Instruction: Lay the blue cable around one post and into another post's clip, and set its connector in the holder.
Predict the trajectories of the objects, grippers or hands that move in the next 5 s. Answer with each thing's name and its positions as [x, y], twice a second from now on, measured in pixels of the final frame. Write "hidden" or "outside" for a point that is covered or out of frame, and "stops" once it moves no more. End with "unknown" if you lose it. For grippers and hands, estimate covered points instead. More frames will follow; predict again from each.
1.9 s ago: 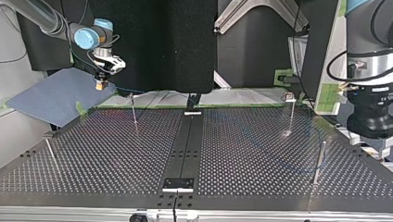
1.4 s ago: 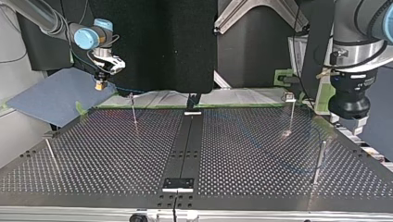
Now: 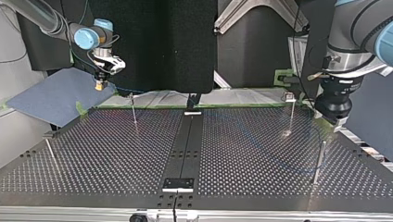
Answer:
robot's left gripper: [329, 123] [332, 112] [345, 99] [345, 99] [345, 100] [334, 109] [294, 103] [252, 91] [234, 90] [209, 73] [195, 57]

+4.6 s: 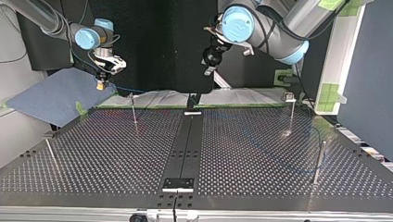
robot's left gripper: [206, 69] [192, 55] [183, 47] [181, 58] [175, 73] [168, 85] [171, 86] [177, 77] [170, 86] [172, 88] [177, 91]

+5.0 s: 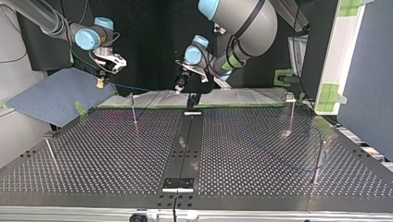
robot's left gripper: [177, 91] [176, 100] [178, 98] [174, 101] [175, 99] [173, 96] [173, 97] [172, 96] [172, 96] [170, 95] [161, 96]
robot's right gripper: [102, 83] [102, 83] [99, 84] [98, 83] [98, 83] [96, 83] stops

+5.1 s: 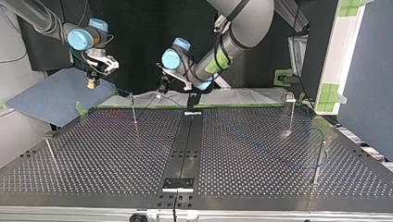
blue cable: [243, 133] [241, 133] [240, 131] [238, 128] [237, 126] [237, 128] [236, 130] stops
robot's left gripper: [159, 97] [151, 97] [144, 92] [137, 84] [134, 80] [137, 82] [145, 88] [149, 90] [154, 96] stops
robot's right gripper: [94, 83] [88, 85] [91, 87] [90, 85] [85, 85] [82, 85] [74, 84] [77, 85] [76, 86] [76, 86] [81, 87]

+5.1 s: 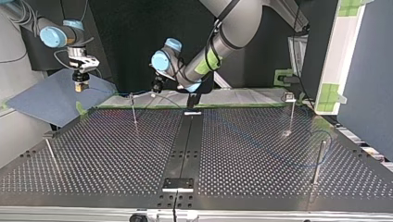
robot's left gripper: [153, 96] [155, 97] [158, 100] [158, 97] [156, 97] [156, 99] [156, 101] [156, 103] stops

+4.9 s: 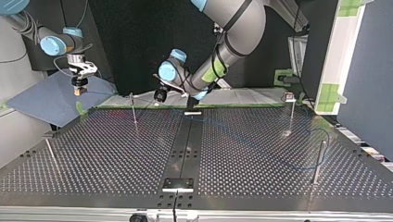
robot's left gripper: [157, 105] [157, 101] [157, 99] [151, 90] [144, 87] [139, 86] [138, 86] [141, 86] [141, 85] [138, 80] [136, 82]
robot's right gripper: [80, 91] [84, 91] [85, 91] [86, 91] [86, 90] stops

